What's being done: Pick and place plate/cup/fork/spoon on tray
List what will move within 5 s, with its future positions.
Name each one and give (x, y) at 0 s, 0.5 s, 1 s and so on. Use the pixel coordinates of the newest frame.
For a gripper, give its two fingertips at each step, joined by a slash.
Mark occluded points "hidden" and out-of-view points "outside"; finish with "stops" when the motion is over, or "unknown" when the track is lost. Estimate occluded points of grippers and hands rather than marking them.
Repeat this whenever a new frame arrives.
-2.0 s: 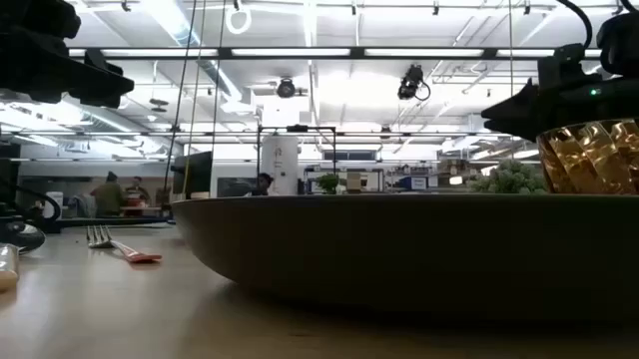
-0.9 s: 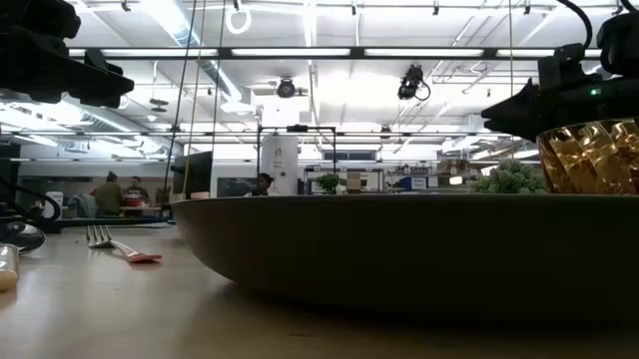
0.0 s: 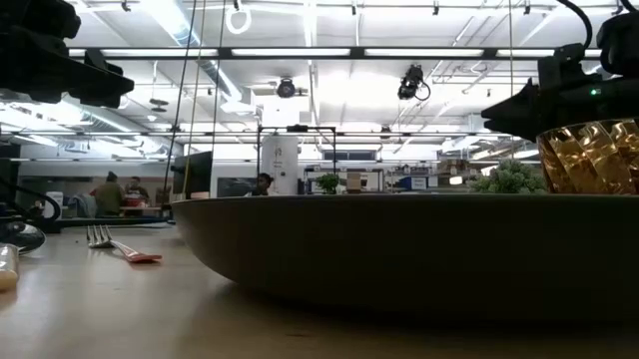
gold textured cup: (597, 193) (597, 193) (597, 193) (597, 193) (597, 193) (597, 193) (597, 193) (597, 193) (609, 191) (608, 181) (523, 163)
robot's left gripper: (129, 85)/(105, 78) (129, 85)/(105, 78) (131, 76)/(107, 68) (135, 51)/(111, 34) stops
robot's right gripper: (481, 118)/(484, 128) (480, 116)/(484, 125) (482, 87)/(483, 101) (477, 109)/(476, 123) (478, 111)/(477, 124) (533, 126)/(525, 134) (556, 128)/(536, 140) (578, 164)/(559, 167) (584, 163)/(583, 163) (597, 150)/(597, 150) (501, 130)/(501, 130)

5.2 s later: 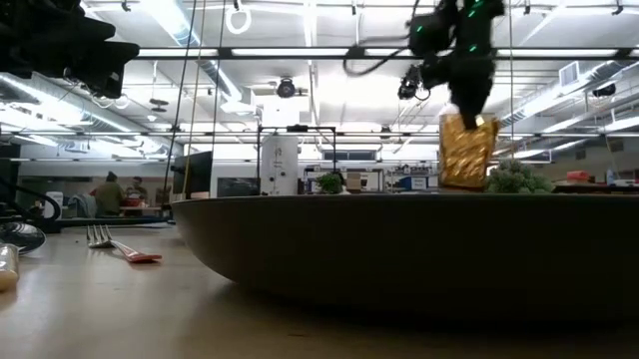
gold textured cup: (466, 153) (427, 194) (433, 201) stops
robot's right gripper: (466, 138)/(466, 138) (429, 177)/(429, 177) (436, 183)/(437, 183) (433, 183)/(435, 184) (432, 182)/(436, 184) (431, 158)/(435, 159) (374, 114)/(374, 123) (381, 142)/(385, 157) (460, 182)/(461, 195) (500, 212)/(501, 224) (497, 225)/(499, 233)

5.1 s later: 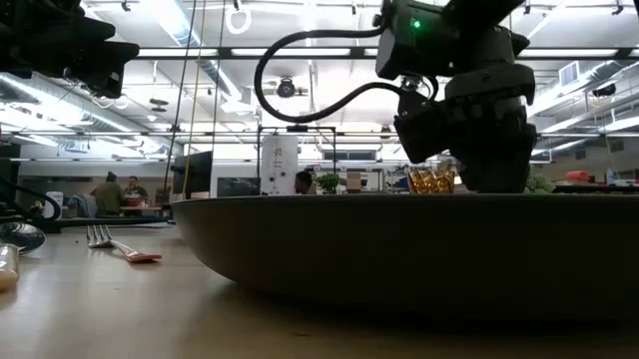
dark green plate: (449, 255) (479, 214) (451, 187) (436, 194) (437, 216) (423, 220) stops
robot's left gripper: (135, 49)/(112, 32) (135, 49)/(112, 32) (135, 49)/(112, 32) (135, 49)/(112, 32) (135, 49)/(112, 32) (135, 49)/(112, 32) (135, 49)/(112, 32) (135, 49)/(112, 32) (135, 34)/(115, 5) (134, 31)/(114, 0) (84, 40)/outside
robot's right gripper: (499, 234)/(501, 240) (500, 231)/(500, 231) (451, 166)/(451, 167) (493, 192)/(494, 192) (502, 206)/(508, 208) (496, 181)/(510, 185) (398, 127)/(405, 138) (326, 129)/(332, 141) (256, 137)/(264, 145) (249, 109)/(257, 114) (134, 90)/(155, 103)

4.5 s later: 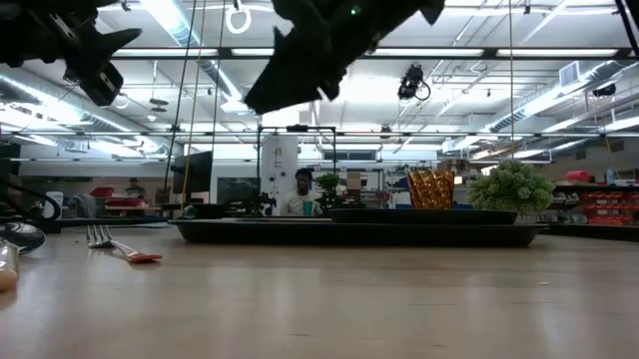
fork with reddish handle: (121, 246) (121, 246) (121, 246) (121, 246) (122, 246) (125, 246) (153, 242) (168, 186) (225, 196) (283, 206) (282, 206)
robot's left gripper: (134, 31)/(114, 0) (84, 40)/outside outside (57, 36)/outside (70, 54)/(33, 14) (70, 55)/(35, 14) (70, 55)/(35, 14) (70, 57)/(35, 16) (69, 57)/(36, 15) (91, 55)/(57, 19) (103, 55)/(72, 22)
robot's right gripper: (249, 109)/(257, 114) (134, 90)/(155, 103) (56, 174)/(100, 177) (92, 218)/(137, 213) (103, 252)/(143, 244) (129, 255)/(136, 254) (158, 240)/(159, 240) (167, 184)/(168, 184) (248, 193)/(249, 193) (302, 206)/(303, 206) (284, 198)/(285, 198)

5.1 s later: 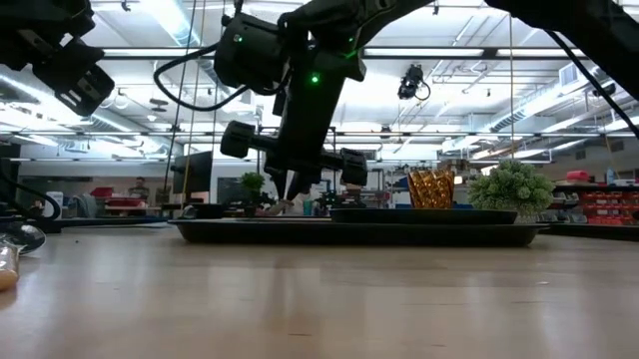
fork with reddish handle: (279, 205) (287, 219) (291, 227) stops
robot's left gripper: (97, 57)/(64, 23) (92, 62)/(59, 29) (92, 62)/(58, 29) (92, 69)/(59, 38) (135, 84)/(117, 66) (148, 91)/(138, 75) (114, 116)/(111, 84) (116, 133)/(126, 100) (56, 155)/(91, 129) outside/(25, 201) outside/(16, 258)
robot's right gripper: (283, 200)/(285, 200) (291, 214)/(292, 214) (287, 225)/(294, 227) (274, 202)/(289, 206) (255, 176)/(268, 173) (231, 162)/(241, 158) (255, 99)/(261, 97) (315, 66)/(318, 66) (318, 74)/(319, 75) (317, 77)/(316, 79) (318, 97)/(317, 98)

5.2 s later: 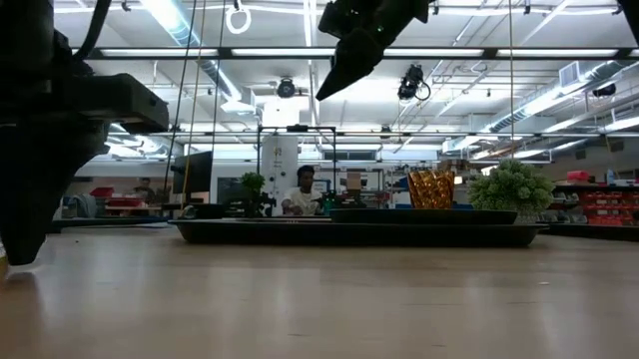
spoon with tan handle: (10, 254) (14, 248) (32, 209) (129, 155) (242, 173) (257, 202) (250, 222) (250, 224) stops
robot's left gripper: outside outside outside (124, 155)/(135, 155) (261, 166)/(269, 165) (248, 214)/(255, 213) (238, 222)/(246, 221) (231, 223)/(248, 221) (244, 154)/(259, 148) (262, 95)/(270, 90) (261, 30)/(261, 28)
robot's right gripper: (318, 97)/(317, 98) (318, 94)/(317, 95) (320, 88)/(319, 90) (323, 76)/(322, 78) (350, 33)/(349, 36) (360, 42)/(358, 46) (354, 32)/(352, 36) (354, 32)/(353, 37) (368, 40)/(367, 45) (400, 49)/(398, 56) (437, 54)/(433, 64)

